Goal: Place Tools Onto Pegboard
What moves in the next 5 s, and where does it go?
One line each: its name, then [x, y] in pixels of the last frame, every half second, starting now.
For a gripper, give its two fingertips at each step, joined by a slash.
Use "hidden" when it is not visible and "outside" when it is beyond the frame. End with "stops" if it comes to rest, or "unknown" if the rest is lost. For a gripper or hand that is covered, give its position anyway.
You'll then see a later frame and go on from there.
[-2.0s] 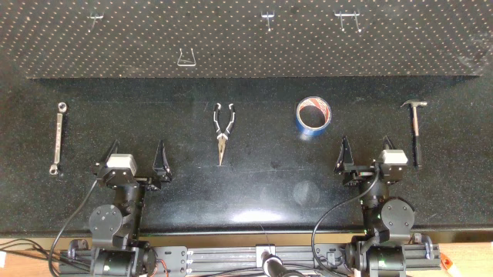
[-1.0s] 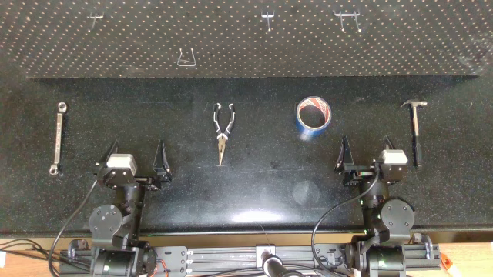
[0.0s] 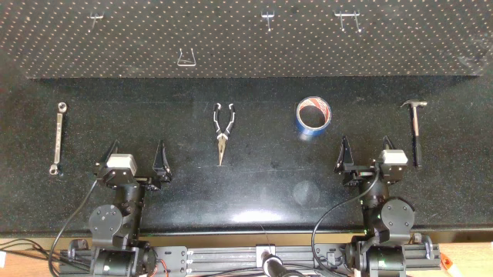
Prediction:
robot's left gripper: [123, 137]/[164, 139] [123, 137]/[164, 139] [123, 137]/[164, 139] [100, 120]/[146, 119] [49, 102]/[107, 95] [42, 122]/[100, 111] [18, 124]/[82, 119] outside/[19, 146] outside/[37, 153] [17, 146]/[55, 145] [37, 137]/[72, 137]

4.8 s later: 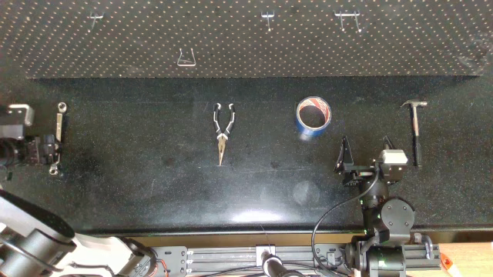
silver ring wrench: [59, 138] [59, 138] [59, 138] [59, 138] [59, 138] [55, 138] [55, 138] [55, 138] [46, 133] [36, 116] [65, 101]
robot's left gripper: [26, 139]/[63, 138] [34, 136]/[69, 135] [37, 141]/[72, 139] [45, 137]/[76, 137] [56, 137]/[65, 137] [57, 135]/[61, 135] [58, 135]/[60, 135] [58, 135]/[60, 135] [58, 135]/[59, 135] [31, 112]/[33, 112] [79, 93]/[80, 93]

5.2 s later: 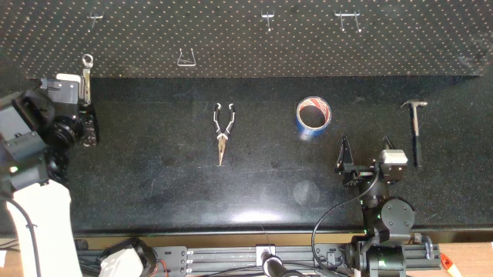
silver ring wrench: [88, 99] [92, 91] [94, 81] [89, 75] [90, 73] [89, 70] [92, 73] [91, 72] [97, 67] [99, 64] [97, 63]
robot's left gripper: [92, 97]/[93, 97] [93, 101]/[94, 101] [99, 80]/[100, 80] [95, 74]/[97, 74] [97, 73]/[98, 73] [96, 69]/[97, 69] [98, 73]/[100, 73] [97, 71]/[98, 71] [101, 67]/[103, 67] stops

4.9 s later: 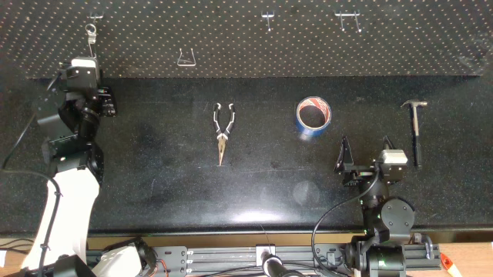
silver ring wrench: [97, 63] [98, 64] [111, 44] stops
robot's left gripper: [103, 64]/[105, 64] [103, 66]/[106, 66] [84, 65]/[124, 67] [87, 89]/[130, 91] [74, 101]/[123, 103] [117, 98]/[161, 103] [196, 127]/[233, 120] [208, 121]/[248, 120] [206, 115]/[243, 115] [212, 113]/[247, 113] [212, 114]/[247, 112]

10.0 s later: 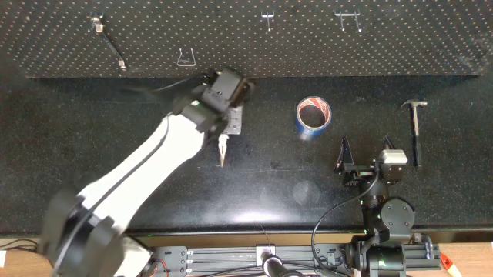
needle-nose pliers: [223, 132] hidden hidden hidden [136, 31] [166, 38] [180, 45] [176, 44] [173, 44] stops
robot's left gripper: [221, 112]/[241, 113] [170, 76]/[193, 72] [172, 13]/[196, 13] [167, 2]/[193, 1] [130, 12]/[158, 10] [165, 12]/[190, 14] [178, 22]/[201, 24] [173, 23]/[196, 24] [169, 16]/[193, 16] [168, 22]/[191, 21] [170, 24]/[193, 24]

